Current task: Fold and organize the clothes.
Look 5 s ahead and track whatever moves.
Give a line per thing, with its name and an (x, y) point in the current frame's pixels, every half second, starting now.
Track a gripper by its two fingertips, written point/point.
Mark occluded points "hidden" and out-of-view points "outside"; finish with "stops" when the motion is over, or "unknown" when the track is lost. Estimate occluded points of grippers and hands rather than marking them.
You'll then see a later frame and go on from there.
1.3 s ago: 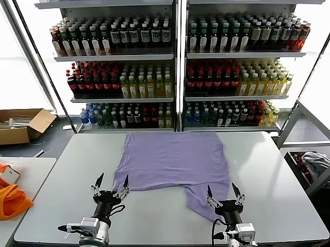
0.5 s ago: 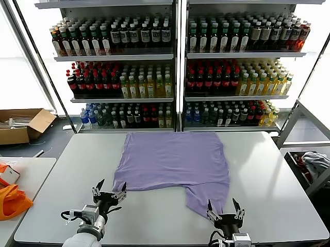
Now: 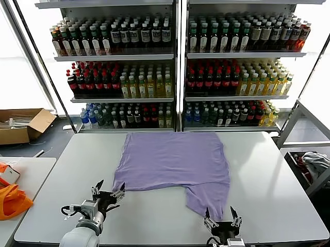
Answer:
purple T-shirt: (178, 166) (178, 166) (178, 166) (178, 166) (177, 165) (176, 163) (174, 156) (173, 153) stops
robot's left gripper: (103, 181)/(123, 183) (104, 182)/(124, 184) (108, 185)/(125, 186) (117, 188)/(122, 189) (122, 190)/(123, 190) (120, 177)/(121, 177) (119, 164)/(120, 164) (122, 154)/(123, 154) (126, 153)/(127, 153) (119, 151)/(128, 151) (112, 155)/(129, 156)
robot's right gripper: (231, 209)/(208, 210) (232, 211)/(209, 212) (230, 214)/(207, 214) (222, 211)/(211, 212) (216, 207)/(215, 207) (219, 187)/(218, 187) (221, 161)/(220, 161) (216, 147)/(215, 147) (212, 148)/(210, 148) (214, 142)/(201, 140) (226, 150)/(207, 147)

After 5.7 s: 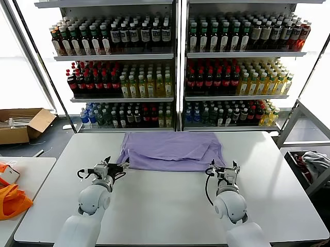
purple T-shirt: (172, 152) (172, 152) (172, 153) (172, 157) (175, 172) (176, 186) stops
robot's left gripper: (110, 157)/(128, 158) (109, 160)/(126, 160) (115, 166)/(122, 167) (115, 169)/(116, 169) (115, 184)/(116, 184) (112, 209)/(114, 209) (98, 197)/(115, 198) (101, 163)/(123, 168) (112, 149)/(130, 154) (113, 154)/(130, 158) (114, 158)/(130, 162)
robot's right gripper: (234, 163)/(215, 161) (227, 167)/(216, 166) (222, 173)/(221, 173) (224, 176)/(222, 176) (234, 195)/(233, 195) (245, 218)/(234, 218) (259, 199)/(234, 196) (244, 151)/(222, 153) (228, 134)/(210, 139) (219, 134)/(203, 138) (213, 141)/(197, 144)

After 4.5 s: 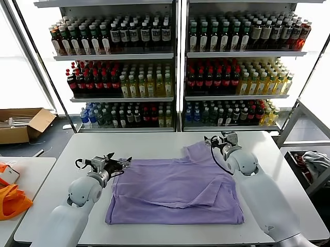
purple T-shirt: (176, 189) (176, 189) (176, 189) (173, 188) (171, 188) (171, 188) (171, 191) (171, 194) (172, 198) (174, 201) (174, 201)
robot's left gripper: (113, 154)/(130, 158) (114, 158)/(130, 162) (115, 161)/(130, 164) (121, 165)/(126, 166) (126, 164)/(127, 165) (125, 156)/(126, 156) (119, 157)/(120, 157) (121, 165)/(122, 165) (121, 179)/(122, 179) (123, 190)/(124, 190) (119, 187)/(125, 189)
robot's right gripper: (219, 134)/(203, 138) (213, 141)/(197, 144) (211, 145)/(196, 147) (208, 150)/(201, 151) (204, 150)/(203, 150) (203, 140)/(202, 140) (207, 139)/(206, 139) (219, 157)/(218, 157) (227, 177)/(225, 177) (227, 186)/(225, 186) (230, 187)/(222, 187)

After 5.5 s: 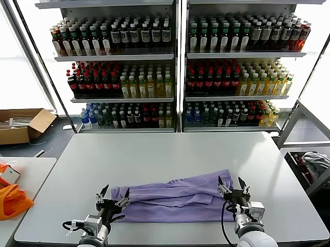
purple T-shirt: (174, 201) (174, 201) (174, 201) (173, 201) (164, 199) (100, 190) (108, 190) (113, 191) (117, 192) (120, 192) (120, 192)
robot's left gripper: (108, 186)/(128, 188) (105, 193)/(127, 193) (106, 199)/(124, 198) (115, 200)/(121, 199) (107, 192)/(108, 192) (44, 171)/(46, 171) (63, 169)/(65, 169) (113, 173)/(115, 173) (134, 179)/(135, 180) (142, 185)/(150, 187) (136, 175)/(155, 177)
robot's right gripper: (240, 178)/(219, 176) (239, 175)/(217, 174) (239, 174)/(216, 173) (239, 172)/(216, 171) (239, 170)/(216, 169) (237, 168)/(215, 166) (238, 170)/(215, 169) (240, 175)/(217, 173) (243, 180)/(219, 178) (238, 181)/(214, 179) (230, 178)/(208, 177)

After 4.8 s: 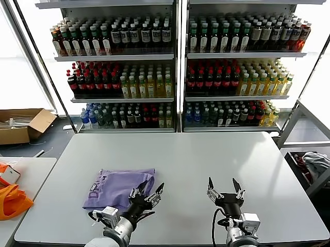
purple T-shirt: (120, 192) (120, 192) (120, 192) (121, 192) (122, 192) (121, 192) (81, 184) (52, 176) (98, 178) (124, 185) (131, 189)
robot's left gripper: (147, 182)/(162, 185) (106, 171)/(126, 172) (89, 178)/(109, 178) (86, 183)/(106, 182) (95, 186)/(105, 185) (98, 183)/(100, 183) (68, 176)/(69, 175) (36, 160)/(38, 160) (107, 164)/(109, 164) (146, 176)/(148, 176) (153, 171)/(166, 173)
robot's right gripper: (233, 180)/(210, 178) (228, 176)/(205, 175) (226, 176)/(203, 176) (224, 177)/(201, 177) (222, 177)/(200, 177) (222, 176)/(200, 176) (222, 175)/(199, 175) (222, 175)/(199, 176) (227, 179)/(204, 178) (226, 181)/(202, 180) (220, 183)/(198, 182)

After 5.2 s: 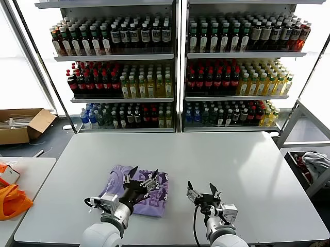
purple T-shirt: (135, 191) (135, 191) (136, 191) (140, 190) (169, 178) (181, 173) stops
robot's left gripper: (139, 168)/(158, 171) (115, 169)/(137, 170) (108, 171)/(129, 171) (102, 170)/(124, 169) (106, 171)/(127, 170) (107, 172)/(129, 172) (109, 175)/(130, 174) (111, 177)/(132, 176) (110, 179)/(131, 178) (108, 179)/(130, 178) (108, 180)/(130, 180)
robot's right gripper: (210, 184)/(189, 182) (182, 186)/(166, 183) (167, 192)/(161, 191) (170, 188)/(169, 188) (201, 176)/(200, 176) (213, 165)/(203, 166) (209, 171)/(190, 174) (209, 181)/(190, 182) (213, 183)/(193, 183) (210, 163)/(190, 162) (206, 159)/(188, 157)

